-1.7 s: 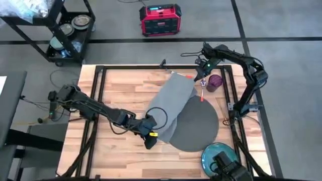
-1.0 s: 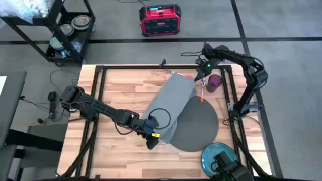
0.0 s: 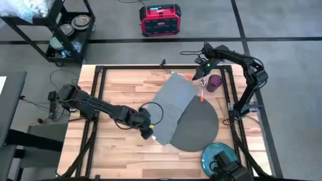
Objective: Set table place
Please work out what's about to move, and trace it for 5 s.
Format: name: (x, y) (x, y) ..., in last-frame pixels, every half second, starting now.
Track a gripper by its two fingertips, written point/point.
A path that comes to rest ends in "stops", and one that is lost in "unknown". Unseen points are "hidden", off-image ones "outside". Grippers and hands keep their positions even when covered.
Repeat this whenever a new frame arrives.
gray cloth napkin: (169, 109) (169, 109) (169, 109) (165, 111) (155, 116) (147, 121) (146, 122) (149, 115) (153, 106) (153, 104) (153, 103)
left gripper: (152, 134)/(146, 139) (146, 128)/(142, 133) (143, 126)/(140, 130) (140, 131)/(139, 133) (130, 138)/(129, 139) (122, 144)/(120, 146) (121, 145)/(119, 147) (128, 127)/(126, 129) (139, 100)/(138, 102) (145, 93)/(144, 95) (151, 86)/(150, 88)
right gripper: (192, 79)/(193, 80) (191, 79)/(193, 80) (191, 79)/(193, 80) (189, 82)/(190, 83) (183, 87)/(185, 88) (178, 91)/(180, 92) (178, 92)/(179, 93) (177, 95)/(179, 96) stops

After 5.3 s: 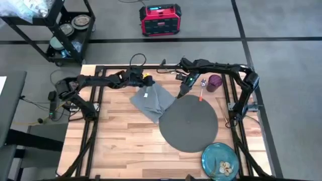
gray cloth napkin: (153, 102) (153, 101) (153, 100) (153, 99) (153, 99) (151, 105) (149, 111) (145, 117) stops
left gripper: (154, 82)/(153, 84) (153, 79)/(153, 81) (151, 76)/(150, 80) (147, 72)/(146, 79) (145, 93)/(141, 99) (143, 113)/(140, 116) (142, 129)/(140, 131) (141, 138)/(140, 140) stops
right gripper: (177, 97)/(179, 98) (177, 97)/(179, 98) (177, 97)/(179, 98) (177, 97)/(179, 98) (177, 97)/(178, 98) (176, 100)/(178, 101) (174, 106)/(180, 107) (169, 117)/(183, 117) (163, 121)/(177, 121) (160, 120)/(173, 123) (158, 120)/(170, 124)

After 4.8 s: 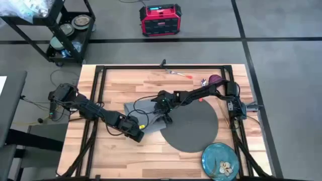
gray cloth napkin: (145, 117) (145, 117) (146, 117) (146, 117) (146, 117) (146, 117) (146, 117) (146, 116) (145, 114) (145, 110) (145, 108)
right gripper: (158, 120)/(171, 124) (157, 120)/(168, 125) (163, 126)/(168, 128) (159, 123)/(169, 126) (155, 121)/(169, 123) (154, 118)/(168, 121) (152, 115)/(167, 119) (152, 110)/(165, 115) (153, 105)/(161, 110) (152, 100)/(156, 103) (150, 93)/(152, 95)

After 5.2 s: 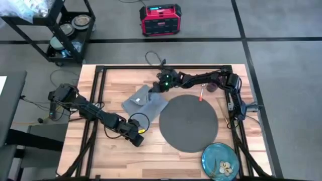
left gripper: (140, 144)/(138, 145) (145, 139)/(141, 144) (149, 130)/(144, 137) (151, 129)/(146, 135) (149, 134)/(147, 137) (148, 136)/(146, 138) stops
right gripper: (148, 91)/(150, 93) (157, 98)/(164, 100) (159, 102)/(166, 104) (157, 100)/(161, 101) (157, 101)/(159, 103) (156, 103)/(158, 104) (155, 104)/(157, 106) (153, 106)/(155, 107) (153, 107)/(155, 108) (151, 113)/(154, 114) (156, 111)/(158, 112)

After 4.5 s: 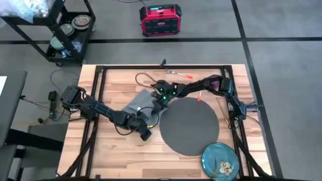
left gripper: (148, 136)/(146, 138) (149, 136)/(146, 140) (150, 136)/(145, 141) (151, 134)/(145, 140) (152, 128)/(147, 133) (153, 122)/(147, 127) (154, 115)/(149, 120) (155, 117)/(150, 121) (154, 112)/(149, 116) stops
right gripper: (151, 113)/(154, 114) (156, 111)/(158, 112) (160, 109)/(162, 111) (162, 109)/(164, 110) (162, 111)/(164, 113) stops

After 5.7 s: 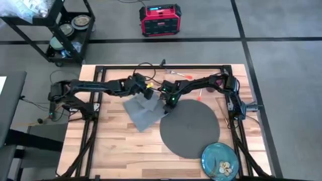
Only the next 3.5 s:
left gripper: (152, 95)/(149, 100) (154, 110)/(150, 114) (155, 113)/(150, 117) (154, 108)/(150, 113) (155, 111)/(150, 115) (154, 96)/(151, 100) (152, 106)/(147, 111) (149, 117)/(143, 121)
right gripper: (164, 113)/(166, 114) (164, 113)/(166, 114) (164, 113)/(166, 115) (165, 114)/(167, 116) (165, 114)/(167, 116) (165, 114)/(167, 116) (165, 102)/(167, 104) (165, 90)/(167, 91)

